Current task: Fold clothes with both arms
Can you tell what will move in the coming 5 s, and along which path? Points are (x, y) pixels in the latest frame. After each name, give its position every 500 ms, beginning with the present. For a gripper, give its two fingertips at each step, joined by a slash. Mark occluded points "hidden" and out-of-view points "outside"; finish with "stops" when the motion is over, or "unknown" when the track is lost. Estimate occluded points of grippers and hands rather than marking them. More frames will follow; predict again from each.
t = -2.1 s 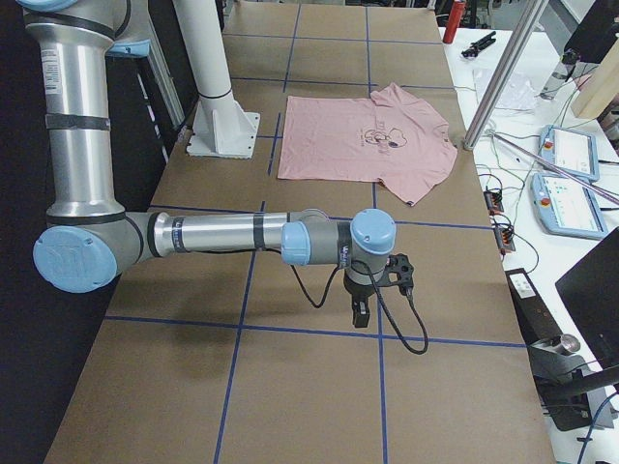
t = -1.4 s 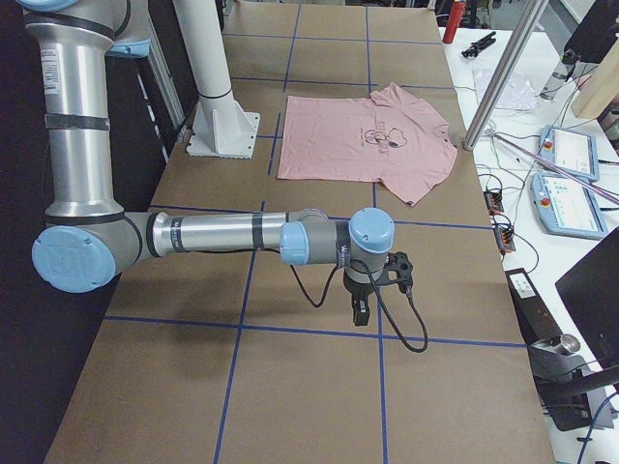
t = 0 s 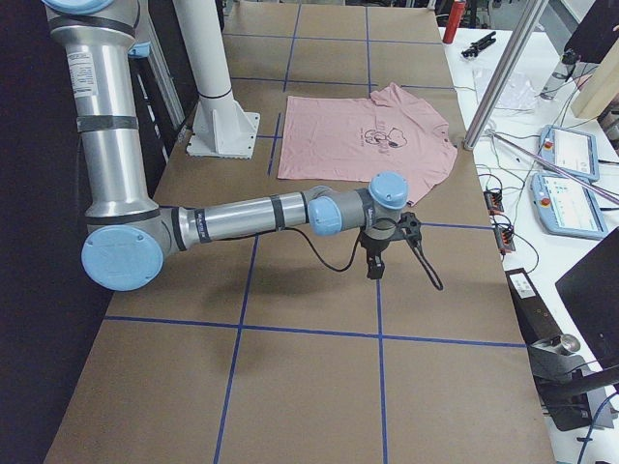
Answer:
robot's right gripper: (366, 245)/(372, 273) (393, 204)/(394, 228) (406, 193)/(405, 213) (412, 195)/(409, 209) (412, 197)/(410, 208) (412, 198)/(410, 209) (412, 203)/(412, 203) (408, 181)/(408, 182) (403, 165)/(403, 165) (412, 163)/(412, 163) (414, 161)/(413, 165)

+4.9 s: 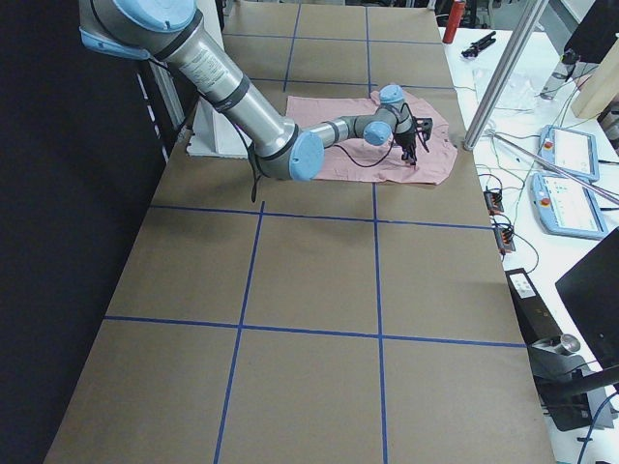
robot's left gripper: outside outside (375, 27)/(376, 33) (381, 64)/(382, 71) (384, 79)/(384, 85) (387, 82)/(387, 87) (390, 83)/(390, 88) (391, 85)/(391, 87) (393, 85)/(393, 85) (397, 96)/(397, 96) (399, 111)/(399, 111)
robot's right gripper: (414, 162)/(414, 164) (411, 145)/(409, 160) (397, 151)/(393, 171) (389, 167)/(385, 190) (385, 173)/(381, 196) stops

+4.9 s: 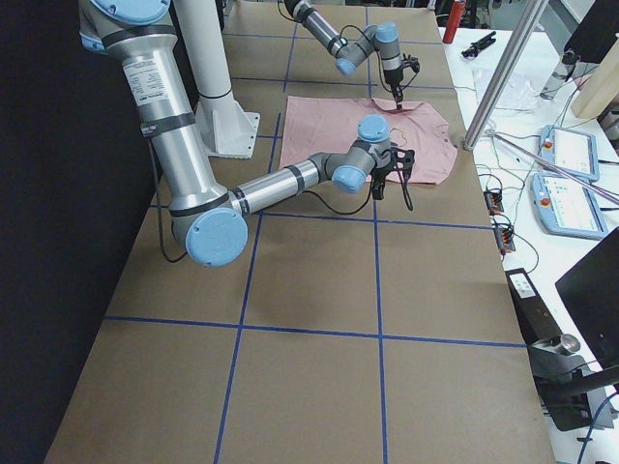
robot's left gripper: (399, 110)/(399, 110) (400, 113)/(400, 113) (393, 104)/(395, 109) (367, 85)/(369, 88) (358, 82)/(360, 85) stops
robot's right gripper: (385, 174)/(381, 197) (385, 174)/(381, 197) (381, 166)/(376, 189) (336, 153)/(328, 174) (296, 154)/(287, 172) (286, 160)/(277, 176) (286, 164)/(277, 180) (286, 167)/(279, 178) (286, 170)/(279, 180) (285, 171)/(279, 181) (283, 175)/(282, 176)

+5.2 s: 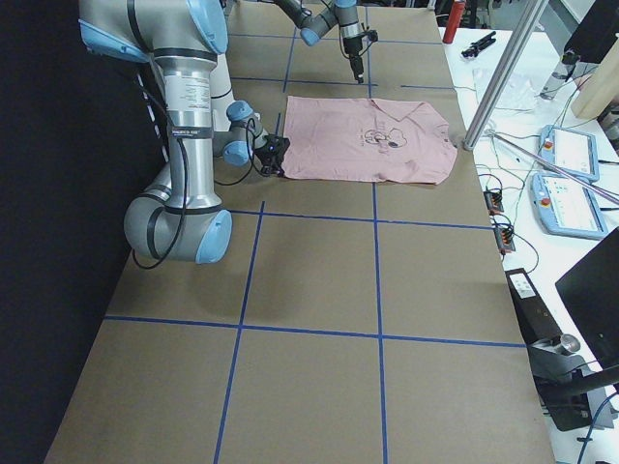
pink T-shirt: (366, 140) (366, 140) (367, 140) (368, 140) (368, 140) (368, 140) (368, 140) (368, 140) (367, 140) (360, 141) (351, 141)
robot's left gripper: (357, 82)/(361, 85) (355, 81)/(358, 83) (353, 80)/(356, 83) (335, 70)/(339, 74) (303, 84)/(307, 90) (286, 97)/(289, 104) (286, 97)/(290, 105) (289, 98)/(292, 104) (290, 101)/(290, 101) (287, 99)/(288, 99) (272, 85)/(273, 85)
robot's right gripper: (283, 174)/(283, 174) (284, 169)/(284, 169) (285, 164)/(285, 164) (285, 163)/(285, 163) (285, 162)/(285, 162) (285, 162)/(285, 162) (285, 162)/(285, 162) (285, 162)/(285, 162) (285, 161)/(285, 161) (283, 160)/(282, 160) (266, 164)/(265, 164)

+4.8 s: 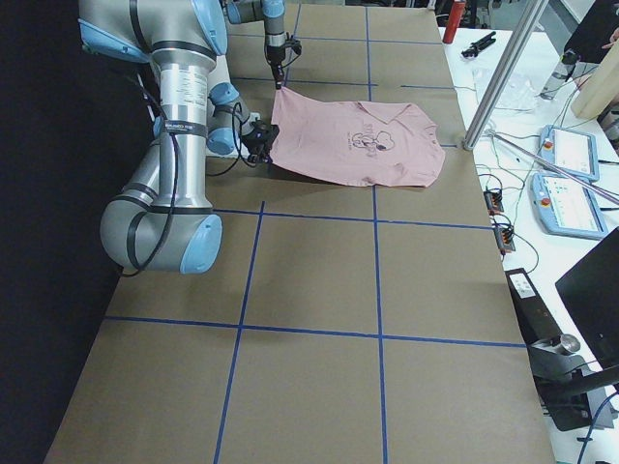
pink T-shirt: (355, 141) (344, 140) (353, 143) (364, 143) (375, 144) (379, 144) (381, 143) stops
robot's left gripper: (279, 91)/(279, 91) (267, 82)/(267, 83) (280, 86)/(280, 86) (321, 84)/(321, 84) (354, 77)/(354, 78) (369, 75)/(369, 75) (385, 86)/(385, 86) (394, 94)/(394, 94) (397, 93)/(397, 94) (399, 93)/(400, 95) (401, 90)/(404, 93)
robot's right gripper: (272, 162)/(271, 163) (264, 159)/(264, 159) (292, 153)/(292, 154) (345, 163)/(345, 163) (379, 165)/(379, 166) (399, 163)/(399, 164) (408, 171)/(408, 172) (406, 180)/(406, 181) (408, 181)/(408, 181) (412, 179)/(411, 180) (412, 162)/(407, 173)

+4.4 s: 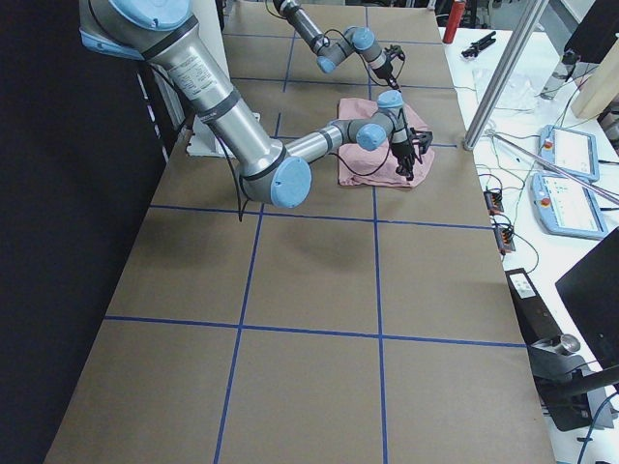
pink T-shirt: (384, 144) (384, 144) (384, 144) (384, 144) (384, 144) (384, 144) (373, 147) (350, 152) (328, 158) (311, 161) (301, 163)
robot's left gripper: (398, 94)/(399, 94) (401, 90)/(404, 93) (398, 89)/(401, 93) (397, 88)/(400, 91) (397, 88)/(400, 90) (396, 87)/(400, 90) (394, 86)/(398, 89) (394, 85)/(397, 88) (390, 85)/(394, 87) (377, 83)/(381, 84) (338, 90)/(344, 94)
robot's right gripper: (411, 179)/(410, 180) (415, 165)/(410, 174) (378, 165)/(372, 179) (350, 168)/(340, 181) (347, 171)/(338, 184) (347, 174)/(339, 184) (346, 177)/(341, 182) (340, 173)/(340, 174) (282, 157)/(282, 157) (229, 150)/(225, 155) (260, 141)/(246, 157)

